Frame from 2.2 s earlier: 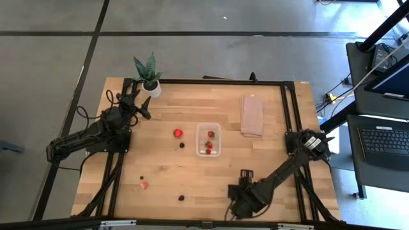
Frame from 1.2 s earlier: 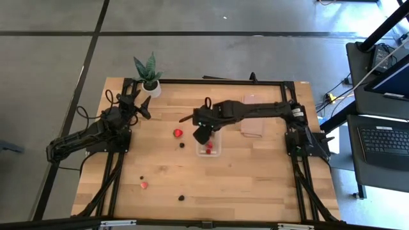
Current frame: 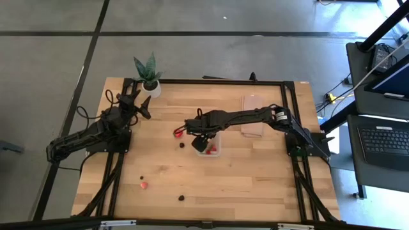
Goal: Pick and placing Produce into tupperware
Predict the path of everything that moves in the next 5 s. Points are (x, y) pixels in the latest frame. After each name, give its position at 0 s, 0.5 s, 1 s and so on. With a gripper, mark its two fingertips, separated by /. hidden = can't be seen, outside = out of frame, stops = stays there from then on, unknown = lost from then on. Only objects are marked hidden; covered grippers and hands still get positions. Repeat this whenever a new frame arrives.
robot's left gripper: (141, 91)/(150, 96) (141, 91)/(150, 96) (141, 91)/(150, 96) (142, 91)/(151, 97) (161, 111)/(162, 121) (168, 108)/(171, 119) (175, 113)/(176, 124) (178, 127)/(179, 137) (178, 126)/(180, 137) stops
robot's right gripper: (203, 140)/(209, 132) (203, 125)/(210, 114) (237, 113)/(247, 104) (249, 116)/(259, 109) (245, 118)/(253, 109) (246, 113)/(255, 104) stops

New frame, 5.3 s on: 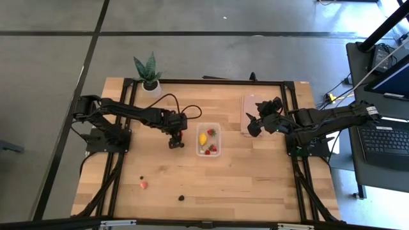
large red strawberry: (178, 133) (178, 133) (179, 133) (187, 133) (196, 133) (206, 133) (209, 136) (210, 141) stops
robot's left gripper: (180, 128)/(182, 138) (179, 128)/(181, 138) (180, 130)/(181, 140) (181, 131)/(182, 140) (185, 129)/(186, 138) (209, 126)/(209, 136) (212, 136)/(211, 145) (212, 136)/(211, 146) (211, 136)/(211, 145) (211, 134)/(211, 145) (199, 131)/(198, 144)

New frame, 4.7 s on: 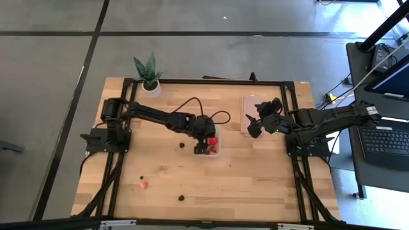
robot's left gripper: (211, 132)/(210, 144) (189, 131)/(190, 143) (183, 137)/(184, 148) (183, 138)/(185, 149) (183, 137)/(185, 148) (183, 137)/(185, 148) (181, 138)/(183, 149) (181, 139)/(182, 147) (181, 140)/(182, 146) (182, 141)/(183, 145) (202, 134)/(202, 139)

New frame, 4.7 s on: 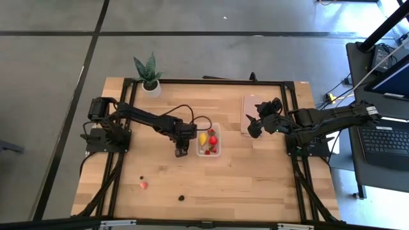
robot's left gripper: (186, 140)/(186, 144) (210, 130)/(210, 136) (210, 132)/(210, 136) (187, 146)/(187, 149) (181, 152)/(182, 161) (177, 164)/(180, 176) (181, 179)/(185, 189) (181, 190)/(185, 199) stops
robot's right gripper: (246, 115)/(255, 106) (246, 115)/(255, 106) (246, 115)/(255, 106) (246, 115)/(254, 106) (244, 115)/(252, 105) (242, 114)/(250, 104) (240, 117)/(248, 107) stops

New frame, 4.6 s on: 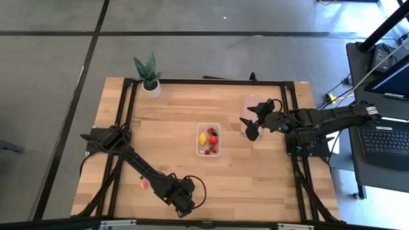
robot's left gripper: (181, 193)/(185, 201) (181, 193)/(185, 201) (181, 193)/(184, 200) (179, 194)/(182, 200) (179, 194)/(181, 198) (185, 183)/(186, 186) (205, 151)/(206, 154) (211, 135)/(213, 138) (210, 144)/(212, 147) (209, 143)/(212, 148) (197, 130)/(200, 136)

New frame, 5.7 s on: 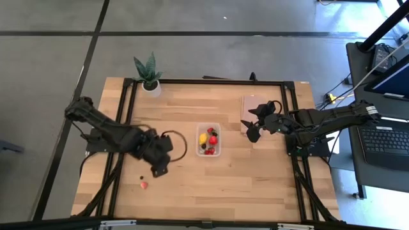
pink strawberry: (144, 185) hidden hidden hidden hidden hidden (203, 137) (205, 139) (210, 142) stops
robot's left gripper: (163, 148)/(167, 161) (142, 168)/(149, 177) (141, 182)/(148, 191) (142, 183)/(149, 191) (144, 185)/(148, 190) (153, 181)/(155, 184) (196, 149)/(197, 152) (206, 130)/(207, 133) (208, 143)/(209, 146) (207, 143)/(210, 149) (208, 137)/(211, 147)

